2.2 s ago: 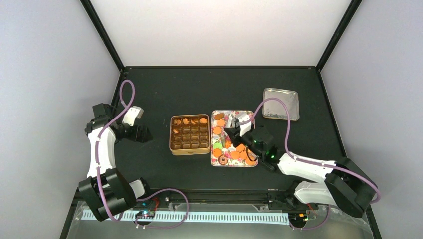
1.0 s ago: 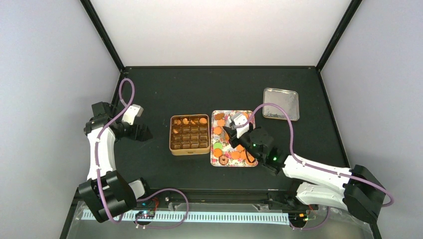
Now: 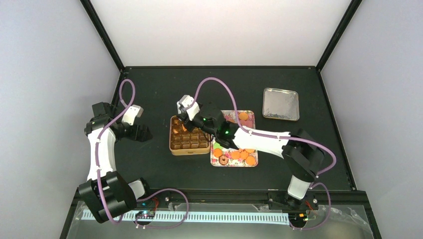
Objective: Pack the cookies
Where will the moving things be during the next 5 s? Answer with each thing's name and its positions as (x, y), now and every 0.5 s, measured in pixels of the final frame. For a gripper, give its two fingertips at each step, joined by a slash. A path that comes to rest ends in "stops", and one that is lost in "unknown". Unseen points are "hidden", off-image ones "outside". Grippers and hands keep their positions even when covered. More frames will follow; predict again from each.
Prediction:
metal tongs: (183, 118) (182, 118) (181, 119) (187, 116) (218, 123) (238, 132) (238, 133) (238, 133) (237, 131) (218, 124) (198, 116)
flower-shaped orange cookie: (241, 148) (241, 148) (241, 148) hidden (241, 148) (241, 148) (241, 148) (241, 148) (239, 145) (221, 138) (202, 131)
right gripper: (178, 117)/(186, 118) (177, 117)/(185, 119) (177, 117)/(184, 119) (183, 115)/(190, 116) (214, 121)/(221, 123) (234, 131)/(241, 132) (233, 132)/(241, 133) (233, 131)/(241, 133) (232, 130)/(239, 131) (213, 123)/(221, 124) (194, 115)/(201, 115)

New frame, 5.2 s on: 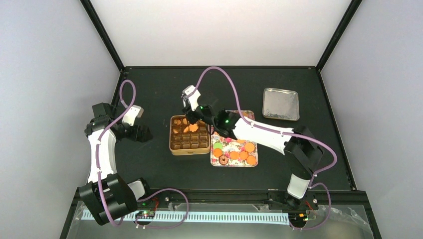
metal tongs: (189, 112) (189, 113) (188, 114) (189, 113) (191, 111) (193, 110) (194, 110) (194, 110) (196, 109) (200, 109) (218, 115)
right gripper: (184, 111)/(192, 112) (184, 111)/(192, 112) (184, 112)/(191, 113) (184, 112)/(192, 112) (187, 110)/(194, 111) (188, 108)/(196, 109) (189, 109)/(196, 109) (189, 109)/(196, 110) (191, 109)/(198, 110) (195, 109)/(203, 110) (213, 116)/(220, 117)

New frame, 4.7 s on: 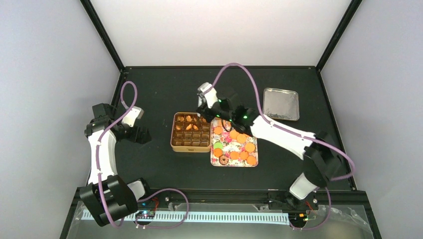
metal tongs: (202, 108) (227, 119) (252, 130) (250, 132) (247, 133) (248, 133) (245, 123) (231, 125) (217, 129) (203, 132) (201, 128)
left gripper: (151, 139)/(147, 143) (152, 139)/(148, 142) (152, 139)/(148, 142) (153, 138)/(149, 141) (153, 138)/(149, 141) (159, 139)/(154, 143) (176, 141)/(171, 144) (183, 147)/(178, 151) (188, 153)/(184, 157) (194, 159)/(190, 163) (197, 155)/(194, 158)
right gripper: (197, 110)/(204, 110) (221, 119)/(229, 120) (246, 129)/(253, 131) (244, 129)/(252, 131) (242, 129)/(250, 131) (241, 129)/(250, 132) (233, 115)/(245, 125) (218, 116)/(229, 129) (203, 118)/(214, 134) (189, 120)/(198, 139) (196, 112)/(198, 133)

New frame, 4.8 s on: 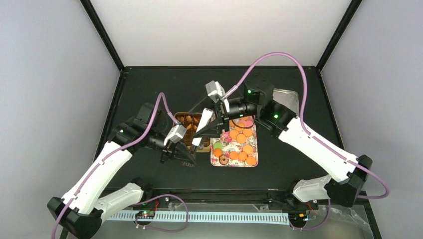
metal tongs: (200, 132) (202, 123) (203, 123) (202, 120) (203, 120) (213, 122) (236, 126) (242, 125) (243, 126) (242, 125) (238, 115)
round orange cookie: (241, 139) (241, 139) (241, 139) (241, 139) (241, 139) (241, 139) (241, 139) (241, 139) (241, 138) (241, 136) (236, 126)
left gripper: (196, 160)/(193, 164) (198, 146)/(196, 151) (198, 145)/(196, 149) (198, 140)/(195, 145) (198, 138)/(195, 145) (194, 136)/(189, 148) (178, 137)/(168, 146) (172, 138)/(161, 146) stops
right gripper: (189, 112)/(195, 137) (207, 112)/(204, 127) (207, 112)/(200, 127) (200, 109)/(196, 122) (200, 111)/(197, 121) (211, 116)/(210, 122) (232, 123)/(237, 127) (238, 123)/(245, 126) (238, 123)/(245, 126) (238, 122)/(245, 125) (233, 112)/(241, 115)

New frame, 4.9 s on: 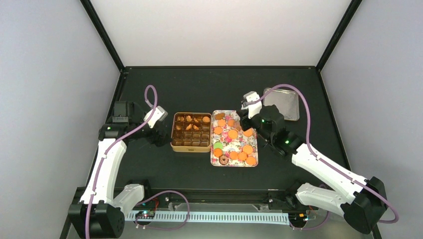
metal tongs: (241, 116) (216, 109) (204, 107) (204, 108) (207, 107) (214, 110) (210, 113) (217, 113) (230, 113) (246, 125) (253, 134)
round orange cookie: (239, 126) (215, 122) (205, 121) (205, 125) (205, 127) (208, 129) stops
left gripper: (172, 139)/(161, 147) (165, 142)/(157, 148) (163, 138)/(158, 142) (170, 135)/(165, 138) (176, 136)/(172, 139) (181, 143)/(177, 145) (175, 140)/(170, 142) (170, 138)/(165, 141) (167, 139)/(162, 142) stops
right gripper: (237, 112)/(244, 116) (211, 107)/(219, 109) (200, 105)/(207, 107) (199, 105)/(207, 107) (202, 104)/(209, 106) (209, 106)/(216, 109) (205, 109)/(213, 111) (213, 109)/(221, 111) (225, 108)/(233, 111) (242, 122)/(249, 125) (249, 132)/(256, 134)

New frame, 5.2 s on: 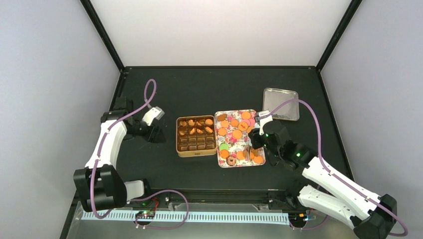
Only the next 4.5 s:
metal tongs: (254, 135) (254, 137) (232, 131) (205, 125) (179, 119) (179, 119) (179, 119) (194, 125) (218, 133) (241, 142)
round orange cookie: (249, 156) (249, 153) (229, 147) (205, 142) (182, 137) (182, 136) (182, 139) stops
left gripper: (166, 139)/(161, 143) (166, 139)/(161, 143) (162, 140)/(157, 144) (158, 141)/(153, 145) (155, 143)/(149, 146) stops
right gripper: (249, 133)/(256, 135) (250, 135)/(258, 137) (228, 129)/(235, 131) (200, 123)/(208, 124) (174, 117)/(182, 118) (172, 117)/(181, 118) (172, 117)/(181, 119) (188, 122)/(197, 124) (213, 130)/(221, 132) (238, 138)/(245, 141)

